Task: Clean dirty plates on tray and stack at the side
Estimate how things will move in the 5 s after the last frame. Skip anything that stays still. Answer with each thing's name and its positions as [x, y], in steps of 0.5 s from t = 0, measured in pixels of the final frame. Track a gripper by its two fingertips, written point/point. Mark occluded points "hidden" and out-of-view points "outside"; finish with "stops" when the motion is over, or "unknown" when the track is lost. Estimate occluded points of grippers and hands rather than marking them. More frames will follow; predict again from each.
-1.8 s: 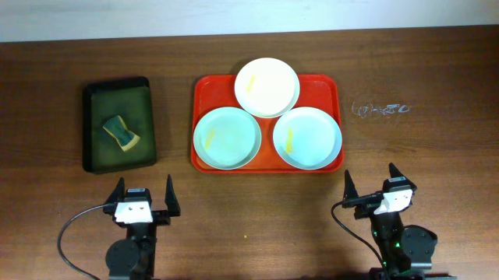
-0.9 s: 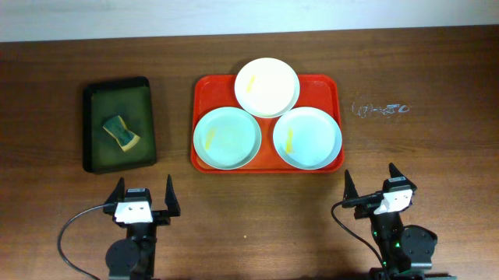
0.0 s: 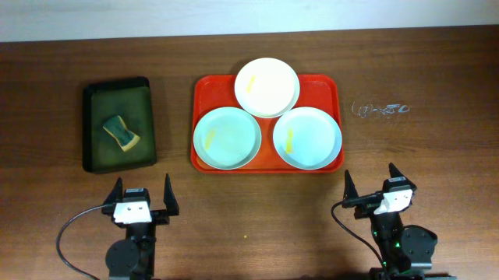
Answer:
green and yellow sponge: [122, 133] [122, 133] [122, 133] [122, 133] [122, 133] [121, 133] [120, 134] [119, 135] [115, 133] [118, 130] [151, 108]
robot's left gripper: [121, 180]/[165, 176] [117, 164]/[172, 174] [112, 94]/[159, 89] [71, 122]/[97, 92] [102, 131]/[120, 108] [114, 126]/[115, 124] [120, 135]/[123, 132] [125, 143]/[125, 143] [116, 137]/[117, 135] [90, 98]/[90, 98] [102, 82]/[102, 82]

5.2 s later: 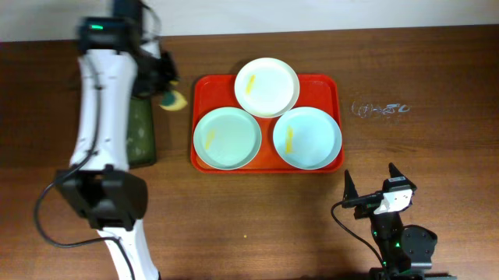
green and yellow sponge: [172, 94] [197, 111] [223, 127] [228, 131] stops
robot's left gripper: [169, 87]/[169, 87] [224, 127]/[239, 126] [131, 94]/[171, 81] [125, 109]/[164, 97] [125, 110]/[164, 97] [125, 110]/[164, 97] [126, 111]/[164, 98] [137, 117]/[174, 105] [205, 126]/[215, 124] [220, 130]/[232, 128] [228, 129]/[243, 129]
robot's right gripper: [346, 170]/[387, 161] [346, 170]/[387, 161] [346, 170]/[387, 161] [337, 181]/[388, 156] [303, 91]/[320, 60] [245, 105]/[277, 102] [254, 128]/[265, 126] [257, 133]/[266, 132] stops

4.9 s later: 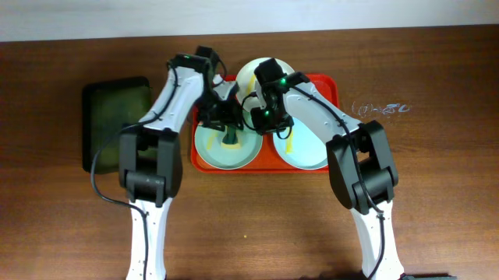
green and yellow sponge: [231, 131] [227, 132] [208, 135] [213, 133] [218, 131] [202, 129] [156, 126] [110, 124] [106, 125] stops
pale green plate: [228, 138] [228, 138] [226, 138] [226, 137] [226, 135] [227, 130] [232, 120] [236, 109] [238, 93] [248, 80] [259, 86]
robot's left gripper: [226, 128]/[243, 127] [228, 132]/[236, 132] [195, 130]/[195, 130] [215, 137]/[215, 137] [194, 135]/[194, 135] [212, 130]/[212, 130] [189, 130]/[189, 130] [102, 118]/[102, 118] [94, 121]/[94, 121] stops
robot's right gripper: [259, 133]/[265, 132] [259, 133]/[266, 132] [258, 134]/[264, 133] [258, 135]/[264, 134] [257, 135]/[264, 134] [257, 135]/[264, 133] [259, 136]/[259, 136] [259, 95]/[259, 95] [250, 67]/[250, 67] [267, 69]/[267, 69] [269, 86]/[269, 86]

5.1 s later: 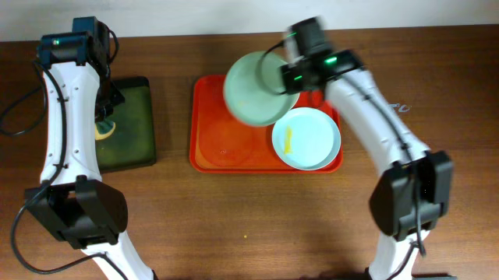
green and yellow sponge: [104, 126] [104, 126] [104, 126] [105, 124] [105, 124] [105, 124] [106, 124] [145, 121] [194, 117] [219, 121] [225, 125]
pale green plate: [261, 89] [355, 79] [377, 95] stops
white plate: [267, 87] [267, 87] [267, 87] [267, 87] [267, 87] [267, 87] [240, 113] [232, 121] stops
robot's left gripper: [94, 121]/[94, 121] [94, 121]/[94, 121] [94, 121]/[94, 121] [95, 120]/[95, 120] [95, 120]/[95, 120] [95, 120]/[95, 120] [96, 120]/[96, 120] [99, 119]/[99, 119] [179, 108]/[179, 108] [224, 110]/[224, 110] [203, 124]/[203, 124]
robot's right gripper: [289, 78]/[290, 78] [390, 83]/[390, 83] [410, 97]/[418, 102] [347, 52]/[367, 58] [292, 87]/[306, 86] [293, 88]/[303, 87] [270, 103]/[270, 103] [259, 113]/[266, 111] [258, 115]/[259, 114] stops

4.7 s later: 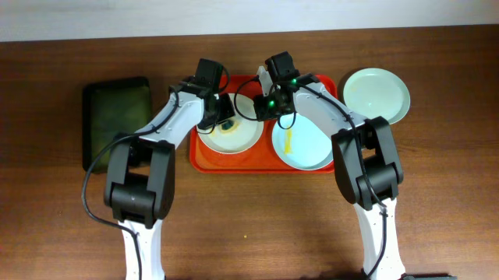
green and yellow sponge: [227, 123] [224, 127] [221, 131] [193, 129] [150, 127] [105, 139] stops
white plate: [230, 123] [228, 124] [227, 124] [228, 123] [241, 102] [256, 77] [294, 76] [332, 76] [365, 87] [377, 94] [377, 94]
robot's left gripper: [223, 117]/[223, 117] [197, 122]/[197, 122] [218, 128]/[218, 128] [184, 126]/[184, 126] [132, 121]/[132, 121] [96, 137]/[96, 137] stops
robot's right gripper: [259, 115]/[259, 115] [257, 117]/[257, 117] [257, 117]/[257, 117] [256, 118]/[256, 118] [257, 83]/[257, 83] [249, 62]/[249, 62] [263, 59]/[263, 59] [316, 70]/[316, 70] [418, 96]/[419, 97] [352, 93]/[366, 98] [312, 115]/[330, 110]

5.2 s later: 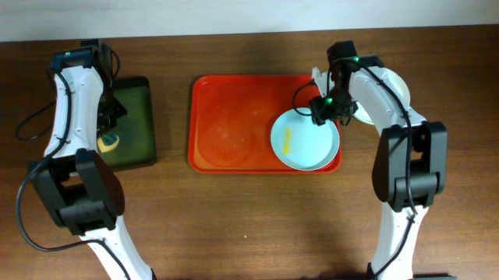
green and yellow sponge: [108, 138] [108, 138] [108, 135] [109, 123] [124, 125] [137, 111] [215, 110] [246, 125] [223, 126] stops
light blue plate: [305, 138] [297, 139] [288, 134] [268, 129] [254, 131] [250, 126] [249, 124] [249, 124] [245, 126] stops
robot's left gripper: [100, 136]/[100, 136] [100, 136]/[100, 136] [100, 136]/[100, 136] [98, 118]/[98, 118] [122, 126]/[122, 126] [119, 107]/[119, 107] [218, 109]/[218, 109] [247, 119]/[247, 119] [216, 122]/[216, 122] [240, 118]/[240, 118] [216, 121]/[216, 121]
robot's right gripper: [314, 122]/[331, 117] [317, 133]/[333, 132] [318, 140]/[329, 139] [297, 125]/[297, 125] [283, 127]/[283, 127] [280, 122]/[281, 122] [280, 120]/[280, 120] [280, 121]/[280, 121] [277, 123]/[277, 123] stops

